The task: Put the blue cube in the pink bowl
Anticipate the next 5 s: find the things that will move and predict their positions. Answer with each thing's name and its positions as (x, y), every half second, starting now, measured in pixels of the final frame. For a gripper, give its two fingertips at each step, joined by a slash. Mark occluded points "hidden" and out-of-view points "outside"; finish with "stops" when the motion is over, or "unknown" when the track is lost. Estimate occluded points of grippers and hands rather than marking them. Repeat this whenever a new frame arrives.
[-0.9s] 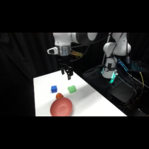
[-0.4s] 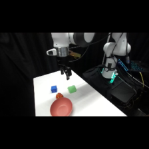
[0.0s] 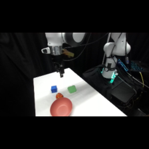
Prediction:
blue cube: (54, 89) (54, 89) (54, 89) (54, 89) (54, 89) (54, 89) (54, 89) (54, 89) (54, 89) (53, 86) (52, 81)
gripper: (57, 72)/(61, 77) (50, 70)/(52, 74) (48, 73)/(49, 78) (50, 78)/(50, 83) (51, 80)/(51, 85) (51, 83)/(52, 88) (53, 84)/(53, 90) (54, 85)/(54, 91) (55, 88)/(55, 91) (54, 87)/(54, 90) (53, 80)/(53, 83)

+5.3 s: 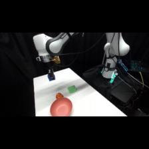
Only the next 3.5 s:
blue cube: (51, 77) (51, 79) (51, 81) (54, 89) (57, 98) (60, 104) (63, 107) (65, 108)
gripper: (53, 76)/(53, 79) (52, 74)/(53, 76) (52, 79)/(54, 83) (54, 86)/(57, 90) (56, 96)/(60, 100) (60, 103)/(65, 106) (59, 102)/(67, 108) (55, 96)/(64, 103)

